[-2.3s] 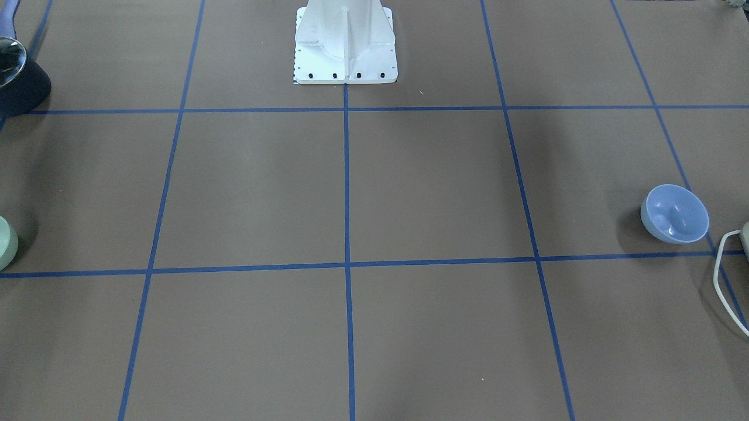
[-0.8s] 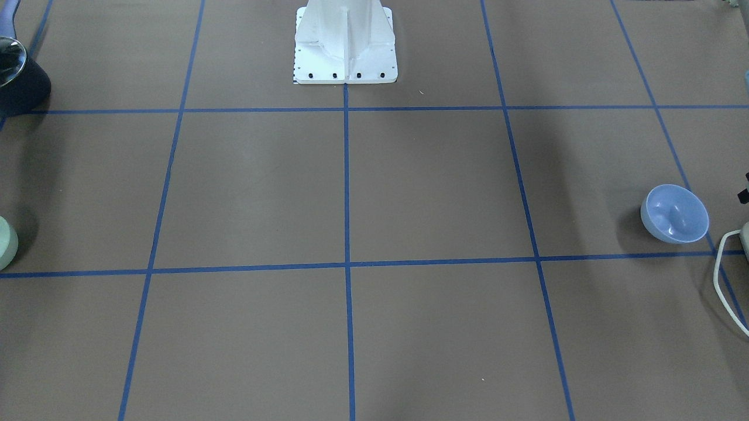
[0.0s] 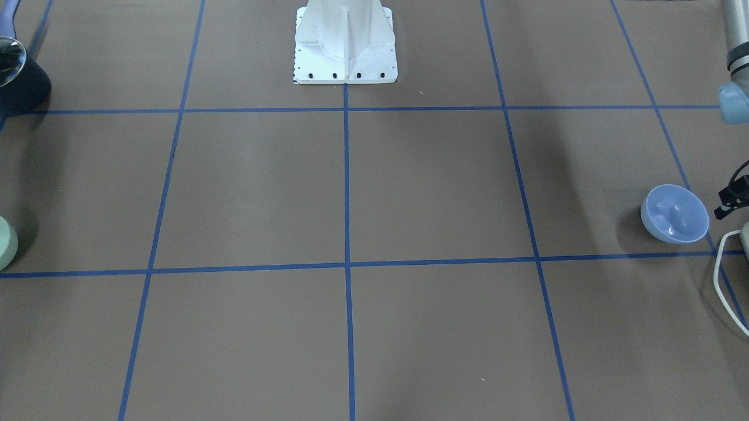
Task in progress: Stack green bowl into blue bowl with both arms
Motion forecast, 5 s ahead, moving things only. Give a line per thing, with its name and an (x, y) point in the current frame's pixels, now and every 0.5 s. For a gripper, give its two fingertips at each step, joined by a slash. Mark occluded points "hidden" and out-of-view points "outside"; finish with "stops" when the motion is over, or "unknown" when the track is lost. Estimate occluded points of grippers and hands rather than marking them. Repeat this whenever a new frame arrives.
blue bowl: (675, 214) (675, 214) (675, 214) (675, 214) (675, 214) (673, 214) (660, 213) (616, 211) (544, 206) (472, 202) (431, 192)
robot's left gripper: outside/(720, 217) (748, 233)/(704, 225) (738, 231)/(695, 223) (730, 227)/(689, 219) (720, 227)/(684, 219) (702, 226)/(695, 224) (694, 226)/(691, 225) (662, 222)/(660, 222) (572, 221)/(570, 221) (499, 211)/(496, 211) (441, 184)/(439, 184)

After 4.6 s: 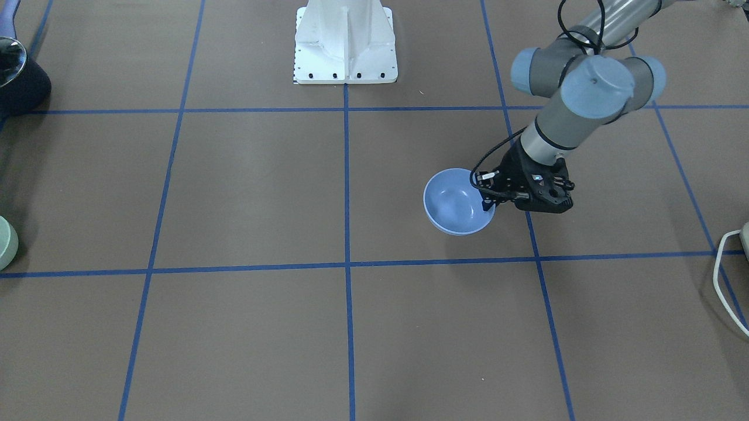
blue bowl: (459, 201) (425, 190) (390, 178) (357, 167) (354, 167) (350, 166) stops
green bowl: (2, 243) (2, 243) (2, 243) (2, 243) (2, 243) (4, 243) (5, 242) (6, 244) (9, 251) (36, 255) (80, 256)
robot's left gripper: (488, 207)/(486, 207) (432, 181)/(429, 181) (405, 174)/(403, 174) (391, 170)/(389, 170) (387, 170)/(384, 170) (383, 168)/(380, 168) (379, 167)/(377, 167) (377, 168)/(375, 168) (380, 169)/(371, 168) (403, 162)/(365, 159) (474, 170)/(434, 163)
robot's right gripper: outside outside outside outside outside outside outside outside outside outside (30, 264)/(28, 264)

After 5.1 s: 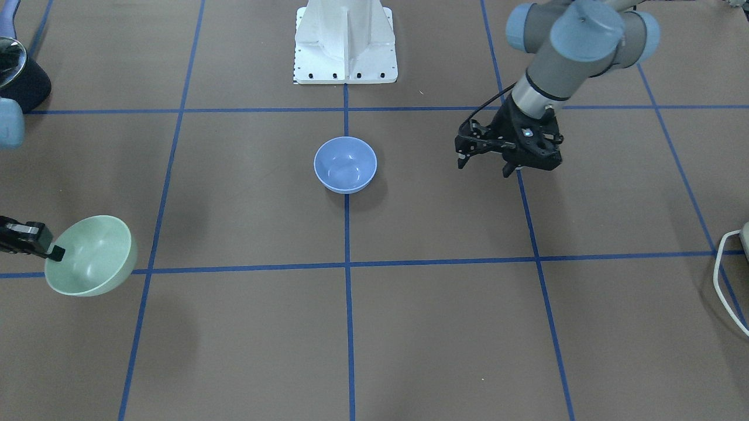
green bowl: (91, 256) (180, 223) (248, 193) (282, 167) (316, 142) (327, 140) (336, 140) (340, 144) (341, 148) (343, 152) (345, 156)
robot's left gripper: (502, 174)/(461, 165) (610, 181)/(568, 169) (693, 176)/(650, 161) (732, 165)/(688, 149) (736, 162)/(692, 146) (737, 164)/(694, 149) stops
robot's right gripper: (60, 256)/(58, 257) (166, 221)/(163, 221) (220, 195)/(218, 195) (256, 172)/(253, 172) (287, 141)/(284, 141) (298, 139)/(295, 139) (308, 140)/(306, 140) (310, 145)/(308, 144) (310, 148)/(308, 148) (311, 151)/(309, 151) (314, 156)/(312, 156)

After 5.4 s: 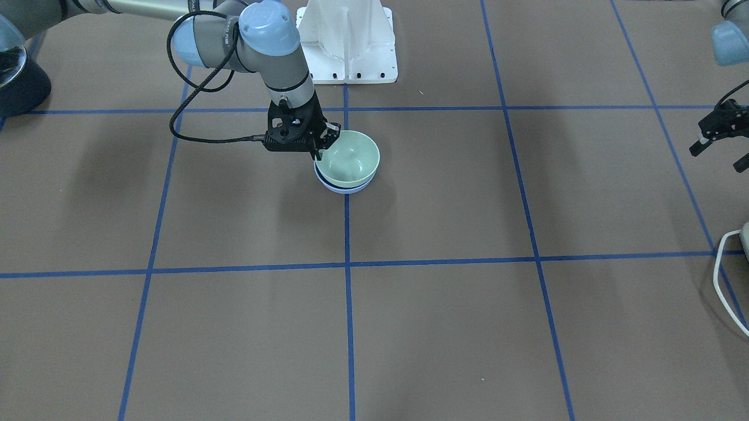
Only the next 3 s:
robot's left gripper: (737, 169)/(695, 154) (736, 170)/(695, 154) (737, 170)/(695, 154) (737, 169)/(695, 154) (741, 169)/(698, 154) outside/(713, 151) outside/(726, 145)
robot's right gripper: (317, 159)/(315, 159) (317, 162)/(314, 162) (328, 168)/(290, 169) (270, 196)/(223, 201) (139, 227)/(83, 237) (1, 223)/outside outside

